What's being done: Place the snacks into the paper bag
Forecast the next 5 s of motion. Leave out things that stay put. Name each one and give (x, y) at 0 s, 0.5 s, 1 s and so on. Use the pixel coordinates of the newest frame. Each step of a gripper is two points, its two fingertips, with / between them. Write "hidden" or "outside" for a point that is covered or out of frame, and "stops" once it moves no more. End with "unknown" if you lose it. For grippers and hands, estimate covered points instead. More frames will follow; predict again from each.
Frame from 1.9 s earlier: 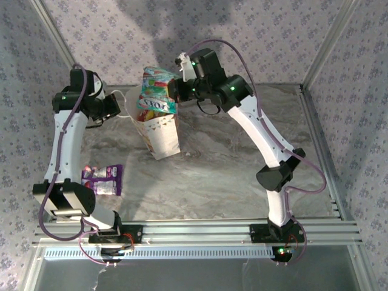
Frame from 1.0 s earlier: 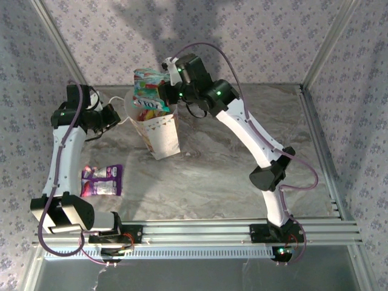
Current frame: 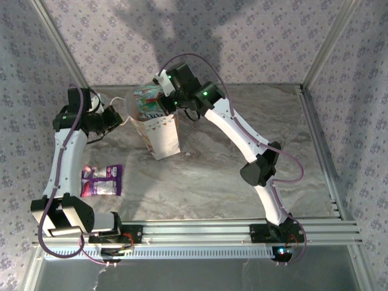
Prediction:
teal candy packet: (152, 102) (152, 107) (152, 109) (152, 109) (152, 109) (152, 109) (152, 109) (152, 109) (154, 109) stops
robot's left gripper: (120, 121)/(121, 121) (120, 120)/(121, 120) (121, 120)/(122, 120) (121, 120)/(122, 119) (121, 122)/(124, 119) (119, 124)/(124, 120) (110, 137)/(117, 132) (107, 162)/(115, 157) (101, 184)/(113, 174) (99, 191)/(113, 174) (99, 202)/(108, 180)
robot's right gripper: (160, 102)/(161, 102) (162, 110)/(163, 110) (161, 110)/(169, 105) (164, 105)/(172, 103) (181, 95)/(187, 94) (172, 97)/(181, 96) (168, 99)/(178, 97) (175, 94)/(175, 94) (183, 100)/(183, 100) (187, 106)/(188, 106) (189, 106)/(189, 106)

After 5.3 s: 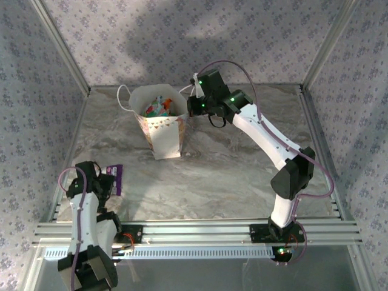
purple candy packet: (101, 180) (101, 180) (102, 181) (104, 181) (106, 180) (110, 180) (114, 179) (118, 176) (118, 165) (118, 149) (123, 128)
robot's left gripper: (105, 206)/(110, 183) (105, 202)/(109, 180) (105, 198)/(108, 181) (106, 198)/(109, 186) (108, 192)/(111, 185) (114, 188)/(115, 183) (116, 192)/(119, 188) (117, 183)/(120, 180) (116, 170)/(120, 168) (110, 161)/(115, 159) (112, 140)/(117, 138)

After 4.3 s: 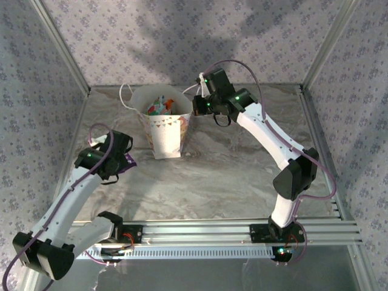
purple candy packet: (116, 158) (121, 137) (126, 116) (132, 97) (144, 85) (157, 81) (157, 87) (159, 93) (161, 98) (162, 103) (166, 105)
robot's left gripper: (110, 165)/(115, 162) (112, 146)/(117, 144) (110, 128)/(116, 127) (120, 107)/(126, 107) (135, 95)/(141, 95) (146, 90)/(151, 90) (144, 96)/(149, 96) (148, 100)/(153, 100) (150, 109)/(155, 108) (151, 115)/(156, 115) (154, 116)/(159, 115)

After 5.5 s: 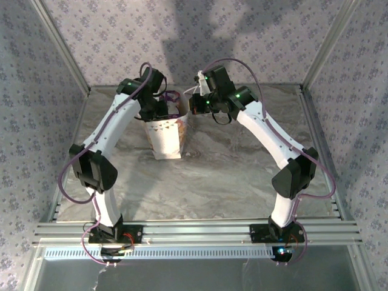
purple candy packet: (169, 107) (166, 107) (161, 108) (160, 108) (160, 108) (160, 108) (166, 108) (183, 109) stops
patterned white paper bag: (164, 121) (163, 121) (162, 121) (162, 121) (162, 121) (163, 121) (170, 120) (186, 122) stops
robot's left gripper: (159, 119)/(163, 118) (151, 114)/(162, 112) (130, 105)/(143, 102) (108, 104)/(121, 101) (113, 103)/(126, 101) (124, 98)/(124, 98) (146, 93)/(146, 93) (162, 96)/(163, 96) (160, 99)/(167, 98) (133, 100)/(149, 99) (112, 133)/(137, 131)
robot's right gripper: (191, 106)/(191, 106) (191, 105)/(191, 105) (190, 106)/(190, 106) (188, 103)/(188, 103) (182, 94)/(191, 93) (183, 93)/(184, 93) (191, 91)/(191, 91) (211, 97)/(212, 97) (214, 103)/(223, 103) (226, 103)/(250, 103) (251, 127)/(276, 129)

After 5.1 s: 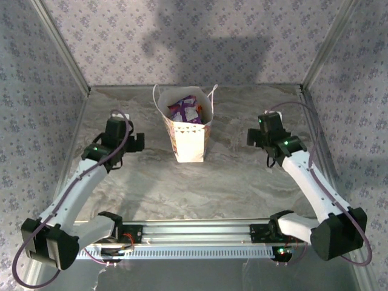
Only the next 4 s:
robot's left gripper: (114, 137)/(138, 137) (107, 147)/(130, 145) (104, 145)/(126, 142) (111, 140)/(132, 138) stops
robot's right gripper: (254, 135)/(278, 137) (268, 138)/(289, 145) (267, 134)/(289, 139) (264, 137)/(285, 140) (260, 139)/(281, 140) stops

